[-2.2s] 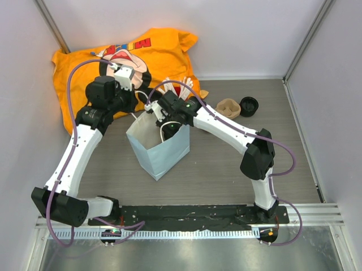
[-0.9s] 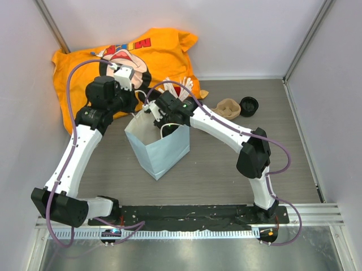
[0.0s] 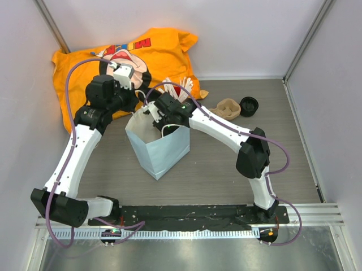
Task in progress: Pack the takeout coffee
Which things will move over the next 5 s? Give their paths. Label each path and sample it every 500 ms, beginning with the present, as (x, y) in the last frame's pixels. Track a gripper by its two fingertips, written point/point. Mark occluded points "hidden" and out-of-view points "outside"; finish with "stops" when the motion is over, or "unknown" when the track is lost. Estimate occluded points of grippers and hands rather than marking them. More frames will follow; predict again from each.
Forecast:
robot's right gripper: (167, 139)/(168, 138) (167, 139)/(168, 139) (170, 142)/(171, 141) (172, 143)/(172, 142) (174, 143)/(174, 142) stops

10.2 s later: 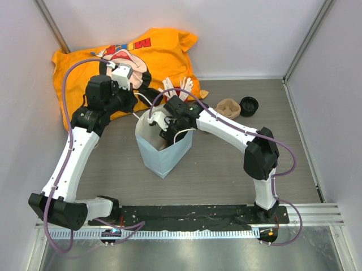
robot's left gripper: (136, 99)/(137, 99) (136, 99)/(137, 99) (136, 99)/(136, 99) (135, 99)/(136, 99) (135, 98)/(136, 98) (135, 97)/(136, 98) (134, 97)/(134, 97) (132, 97)/(132, 97) (129, 96)/(133, 97) (127, 95)/(135, 97) (124, 94)/(139, 98)
robot's right gripper: (174, 147)/(176, 143) (174, 149)/(176, 141) (175, 149)/(179, 139) (176, 147)/(180, 137) (175, 145)/(179, 134) (175, 143)/(179, 132) (175, 141)/(179, 129) (174, 137)/(177, 125) (175, 128)/(178, 115) (183, 104)/(190, 91) (186, 94)/(194, 82)

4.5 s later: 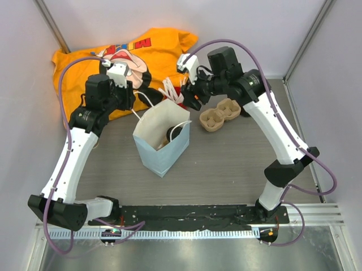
robot's left gripper: (127, 95)/(135, 97) (124, 94)/(140, 98) (126, 95)/(146, 102) (135, 101)/(151, 114) (131, 104)/(146, 118) (130, 106)/(144, 119) stops
robot's right gripper: (183, 104)/(189, 91) (186, 92)/(195, 81) (191, 85)/(201, 77) (196, 80)/(204, 78) (188, 80)/(194, 78) (180, 75)/(187, 72) (177, 77)/(184, 73) (178, 78)/(185, 75) (179, 81)/(183, 79) (181, 80)/(181, 80) (182, 76)/(183, 76)

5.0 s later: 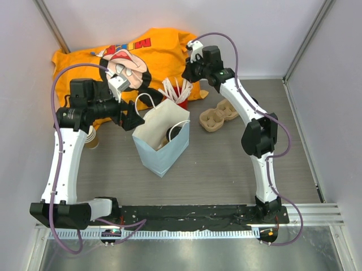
white wrapped straw: (184, 91) (185, 90) (185, 90) (185, 90) (186, 88) (187, 82) (187, 74) (182, 66) (176, 91) (165, 119) (160, 137)
robot's left gripper: (131, 108)/(145, 120) (131, 108)/(144, 121) (130, 108)/(144, 121) (130, 108)/(144, 121) (130, 108)/(143, 120) (130, 108)/(143, 120) (129, 108)/(143, 121) (129, 108)/(143, 121) (127, 106)/(141, 119) (119, 104)/(136, 115) (114, 103)/(132, 112)
robot's right gripper: (182, 76)/(183, 76) (183, 72)/(183, 72) (182, 73)/(183, 73) (182, 73)/(182, 73) (182, 71)/(182, 71) (181, 73)/(182, 73) (185, 49)/(185, 49) (185, 37)/(185, 37) (175, 63)/(175, 63) (153, 101)/(153, 101) (148, 125)/(148, 125)

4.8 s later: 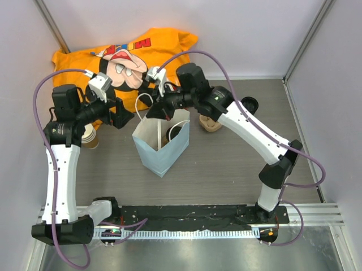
light blue paper bag: (162, 137) (162, 137) (162, 137) (162, 137) (162, 137) (162, 137) (162, 137) (163, 138) (168, 142) (176, 146) (184, 149)
coffee cup with black lid: (173, 137) (173, 137) (173, 137) (173, 137) (173, 137) (173, 137) (173, 137) (174, 137) (178, 139) (185, 143) (191, 147)
white wrapped straw: (159, 133) (160, 140) (156, 143) (164, 136) (166, 134) (166, 134) (166, 134) (167, 135) (169, 138) (175, 142) (181, 146)
robot's left gripper: (116, 103)/(134, 113) (114, 103)/(132, 112) (113, 103)/(131, 112) (115, 103)/(132, 114) (113, 104)/(131, 116) (109, 111)/(128, 120) (122, 130)/(137, 139) (133, 138)/(145, 149) (139, 143)/(149, 155) (146, 151)/(155, 164) (153, 155)/(161, 169)
robot's right gripper: (147, 115)/(147, 115) (147, 130)/(147, 129) (146, 133)/(148, 127) (146, 108)/(152, 95) (184, 98)/(192, 85) (204, 112)/(213, 98) (215, 102)/(232, 85) (224, 97)/(243, 82) (224, 97)/(243, 82) (225, 97)/(244, 82) (227, 95)/(246, 79)

